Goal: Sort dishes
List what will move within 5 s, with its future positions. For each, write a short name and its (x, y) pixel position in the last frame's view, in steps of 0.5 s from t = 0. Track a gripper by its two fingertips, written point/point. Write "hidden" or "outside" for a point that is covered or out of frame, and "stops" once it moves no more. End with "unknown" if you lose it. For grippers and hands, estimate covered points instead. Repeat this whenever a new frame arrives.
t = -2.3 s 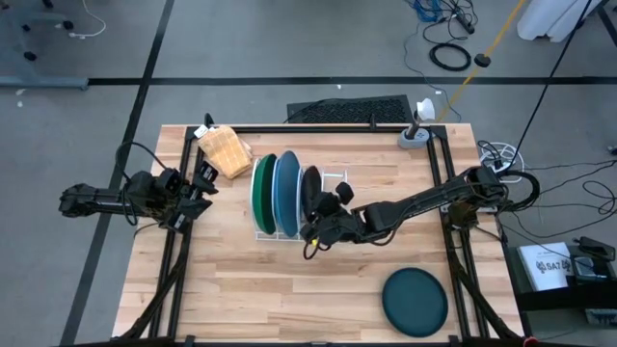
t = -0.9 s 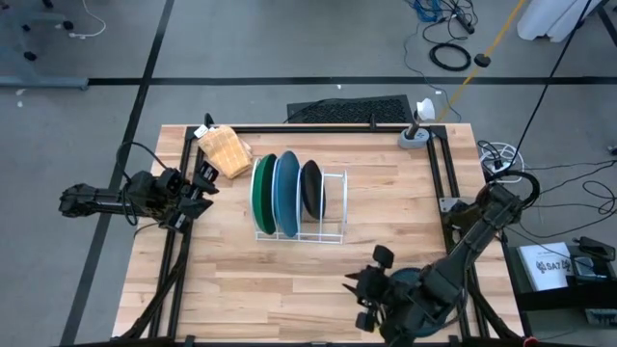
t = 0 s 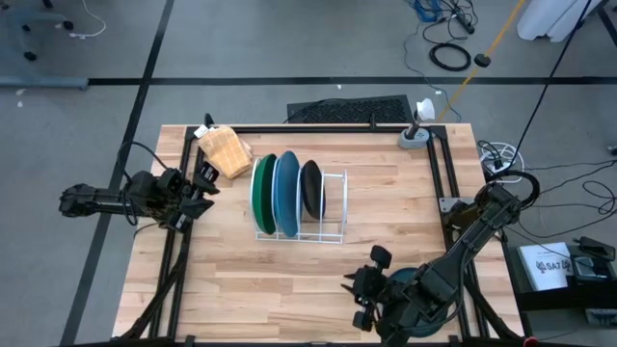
dark teal plate: (415, 302) (415, 302) (415, 302) (415, 302) (415, 302) (401, 283) (345, 254) (339, 203) (305, 204) (271, 206) (248, 200)
robot's right gripper: (341, 283)/(343, 276) (381, 308)/(388, 299) (380, 313)/(391, 302) (380, 314)/(391, 303) (383, 311)/(390, 304) (381, 303)/(381, 303) (339, 283)/(339, 283) (326, 235)/(326, 235) (318, 217)/(318, 217) (288, 232)/(288, 232) (249, 230)/(249, 230)

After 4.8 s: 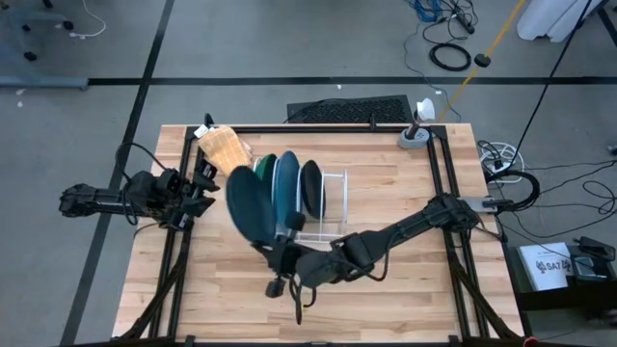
dark teal plate: (251, 206) (244, 187) (244, 153) (280, 110) (330, 105) (343, 154) (338, 185) (334, 188) (333, 189) (333, 192) (333, 196)
robot's left gripper: (218, 188)/(214, 199) (221, 194)/(216, 204) (223, 195)/(217, 205) (224, 193)/(219, 204) (232, 196)/(227, 206) (233, 182)/(231, 192) (231, 180)/(229, 191) (241, 189)/(239, 199) (244, 192)/(243, 202) stops
robot's right gripper: (254, 240)/(254, 240) (244, 219)/(244, 219) (235, 183)/(235, 183) (246, 132)/(246, 132) (330, 137)/(331, 137) (339, 194)/(339, 194) (337, 210)/(337, 210) (330, 213)/(330, 213) (330, 216)/(330, 216) stops

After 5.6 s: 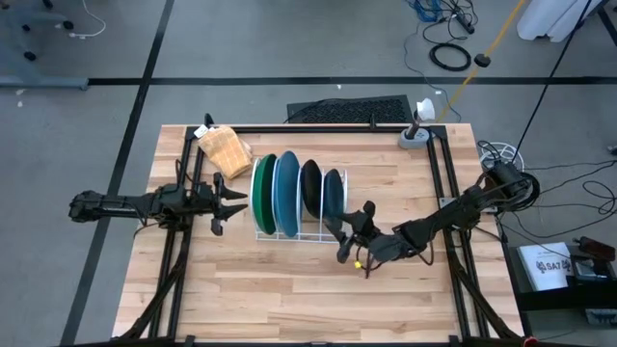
robot's left gripper: (246, 196)/(246, 206) (247, 197)/(247, 206) (247, 197)/(247, 206) (247, 196)/(247, 206) (247, 197)/(247, 206) (247, 194)/(247, 203) (248, 194)/(248, 203) (248, 193)/(248, 202) (247, 190)/(248, 199) (246, 190)/(247, 199) (242, 184)/(243, 193)
robot's right gripper: (325, 224)/(332, 214) (345, 231)/(350, 219) (369, 218)/(369, 218) (374, 215)/(374, 215) (387, 207)/(387, 207) (392, 208)/(392, 208) (391, 207)/(391, 207) (389, 204)/(389, 204) stops

